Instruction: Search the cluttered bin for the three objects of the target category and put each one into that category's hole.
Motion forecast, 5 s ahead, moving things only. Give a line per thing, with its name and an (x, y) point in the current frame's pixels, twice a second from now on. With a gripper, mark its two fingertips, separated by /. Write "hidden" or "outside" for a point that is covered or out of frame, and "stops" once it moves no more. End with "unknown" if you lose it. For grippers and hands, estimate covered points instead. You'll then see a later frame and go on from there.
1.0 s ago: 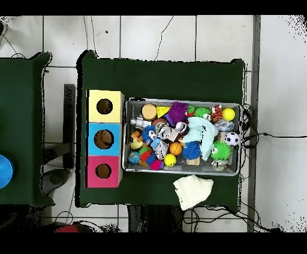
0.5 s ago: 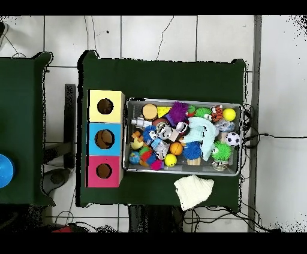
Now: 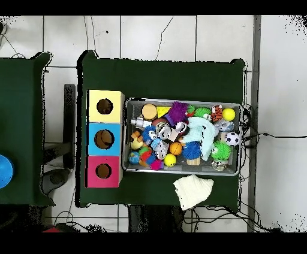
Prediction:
gripper: outside outside (16, 33)/(17, 33) (45, 26)/(45, 26) (76, 21)/(76, 21) (89, 19)/(90, 20) (93, 20)/(94, 20) (101, 18)/(101, 19) (111, 22)/(111, 23) (115, 26)/(116, 27) (110, 31)/(110, 31)

